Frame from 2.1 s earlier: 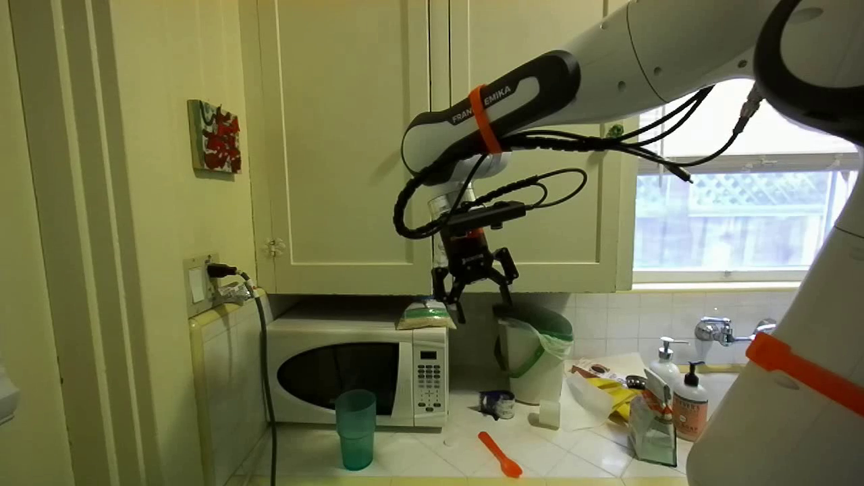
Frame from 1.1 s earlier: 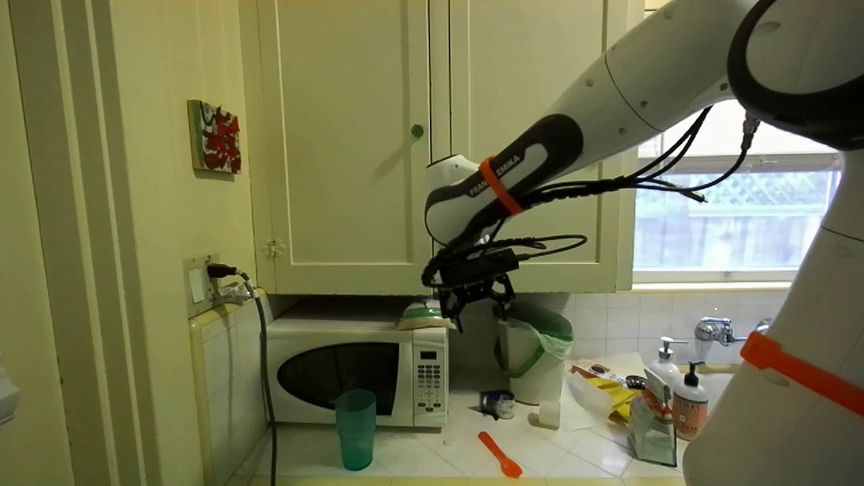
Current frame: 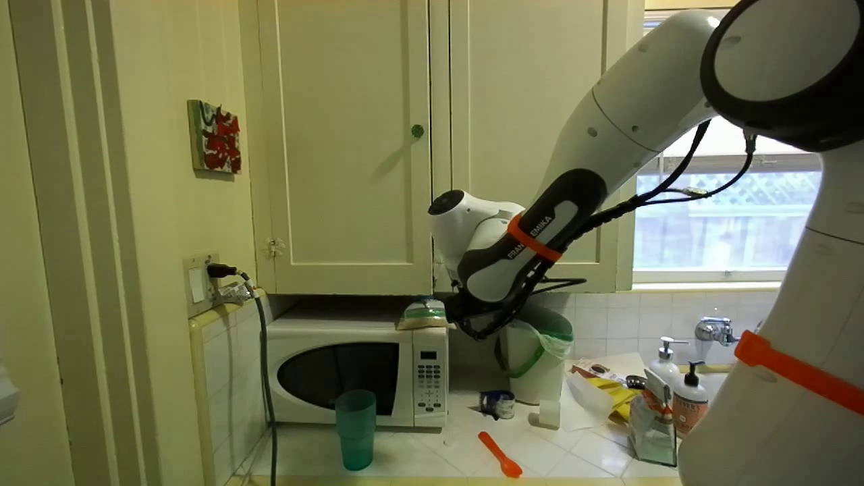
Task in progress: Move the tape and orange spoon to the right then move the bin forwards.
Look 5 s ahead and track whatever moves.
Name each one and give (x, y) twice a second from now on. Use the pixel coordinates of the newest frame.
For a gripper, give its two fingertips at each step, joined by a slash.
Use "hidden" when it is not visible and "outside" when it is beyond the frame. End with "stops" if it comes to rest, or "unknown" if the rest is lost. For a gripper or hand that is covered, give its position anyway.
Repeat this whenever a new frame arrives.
gripper: (508, 318)/(472, 326) (500, 341)/(464, 342) (503, 359)/(467, 355) (516, 376)/(481, 371) (530, 374)/(496, 374) (534, 386)/(500, 389) (540, 390)/(506, 392) (538, 394)/(509, 395) (535, 391)/(505, 392) (525, 401)/(513, 401) (523, 407)/(517, 407)

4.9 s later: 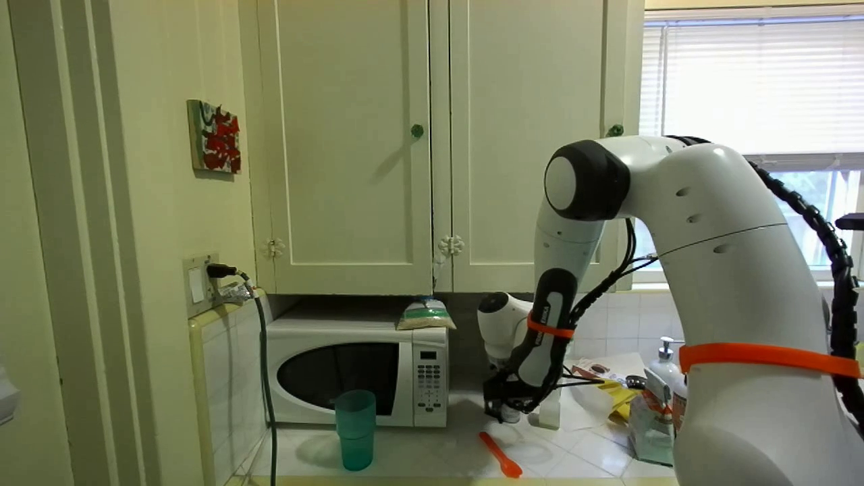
blue tape dispenser: (504, 409) (527, 413) (550, 417) (571, 418) stops
gripper: (522, 406)/(516, 406) (535, 415)/(529, 416) (564, 417)/(558, 417) (593, 419)/(586, 418) (604, 414)/(582, 412) (588, 387)/(550, 384) (535, 385)/(498, 387) (512, 394)/(476, 401) (505, 402)/(469, 412) (481, 426)/(461, 434) (471, 441)/(471, 442)

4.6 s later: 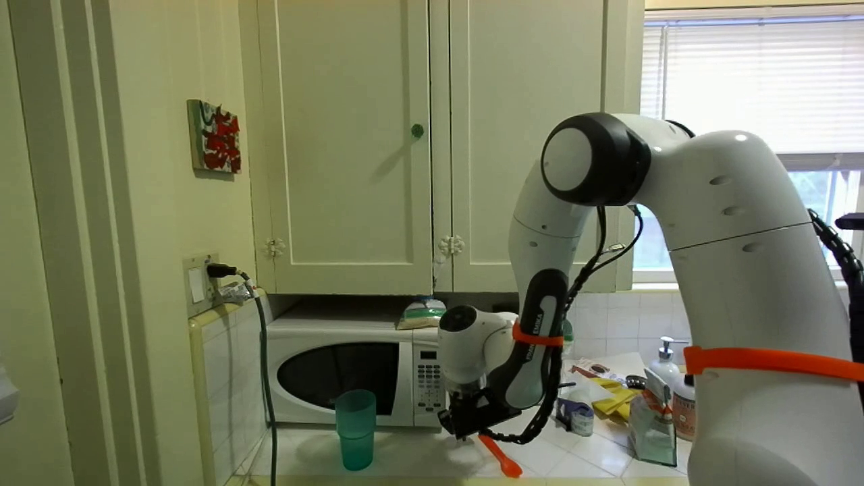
orange plastic spoon: (501, 456) (501, 456) (501, 456) (511, 457) (518, 458) (530, 461) (537, 463) stops
gripper: (479, 429)/(463, 435) (471, 441)/(471, 442) (474, 442)/(474, 442) (494, 444)/(493, 444) (512, 441)/(512, 441) (525, 448)/(525, 448) (534, 442)/(534, 442) (527, 445)/(526, 445) (533, 450)/(515, 454) (549, 450)/(509, 450) (545, 456)/(513, 454)

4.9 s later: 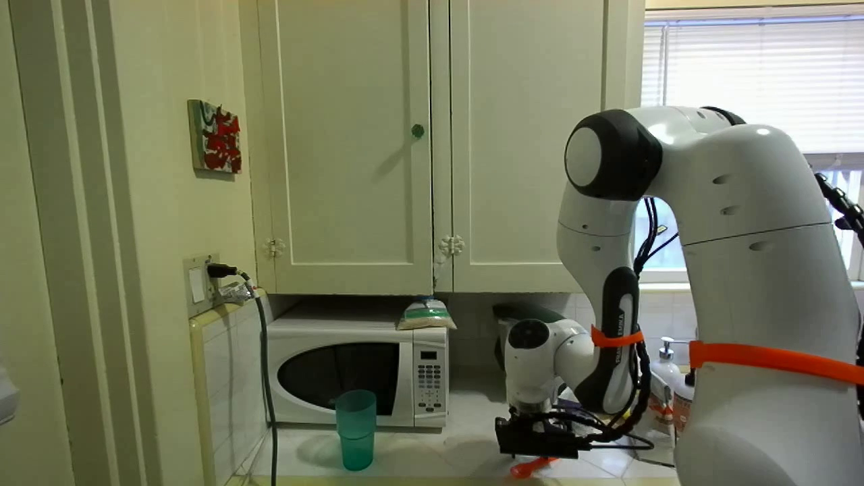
orange plastic spoon: (537, 463) (534, 462) (527, 461) (528, 461) (555, 465) (583, 455) (597, 447) stops
gripper: (544, 454)/(514, 452) (551, 458)/(511, 455) (539, 459)/(512, 456) (531, 461)/(525, 460) (564, 470)/(564, 470) (594, 457)/(594, 457) (607, 446)/(607, 446) (616, 442)/(599, 432) (601, 426)/(564, 408) (589, 388)/(553, 381) (579, 358)/(544, 357)

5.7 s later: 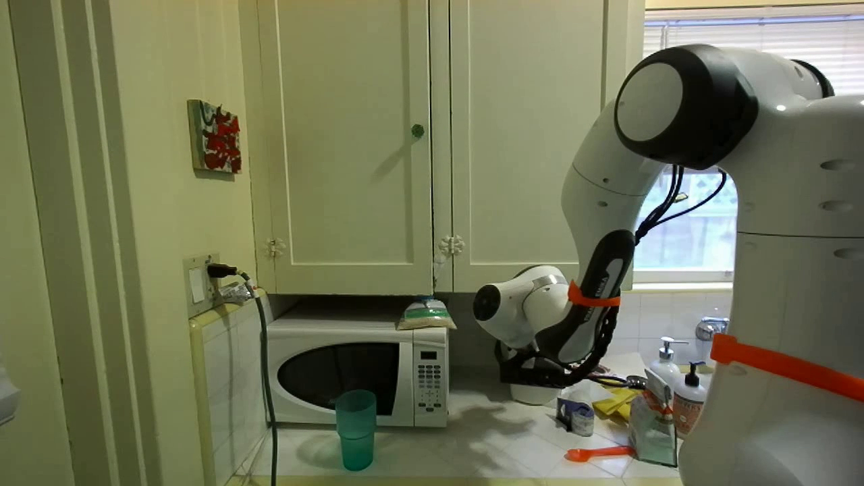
white bin with green lid: (533, 354) (533, 354) (533, 354) (533, 354) (533, 354) (533, 354) (527, 352) (520, 351) (508, 346) stops
gripper: (577, 357)/(543, 356) (565, 358)/(531, 357) (558, 359)/(524, 360) (558, 357)/(524, 359) (560, 357)/(527, 359) (549, 355)/(516, 355) (542, 360)/(521, 360) (532, 361)/(523, 360) (524, 349)/(521, 349) (526, 346)/(522, 345) (522, 340)/(519, 338)

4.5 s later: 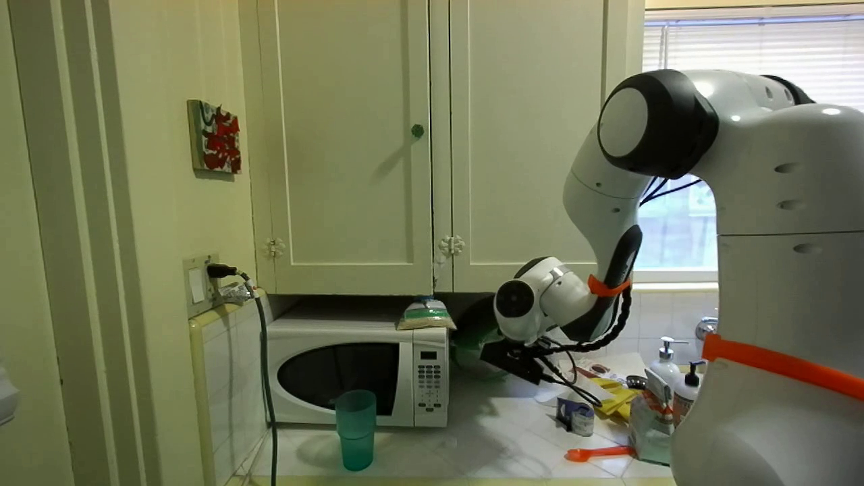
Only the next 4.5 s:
white bin with green lid: (510, 343) (511, 349) (506, 359) (500, 367) (499, 377) (501, 388) (503, 395) (508, 399) (513, 402) (516, 401)
gripper: (526, 345)/(522, 344) (522, 340)/(519, 338) (522, 365)/(519, 363) (511, 379)/(508, 377) (508, 389)/(505, 387) (503, 403)/(500, 401) (506, 413)/(503, 411) (506, 414)/(502, 412) (522, 418)/(519, 416) (527, 419)/(524, 417)

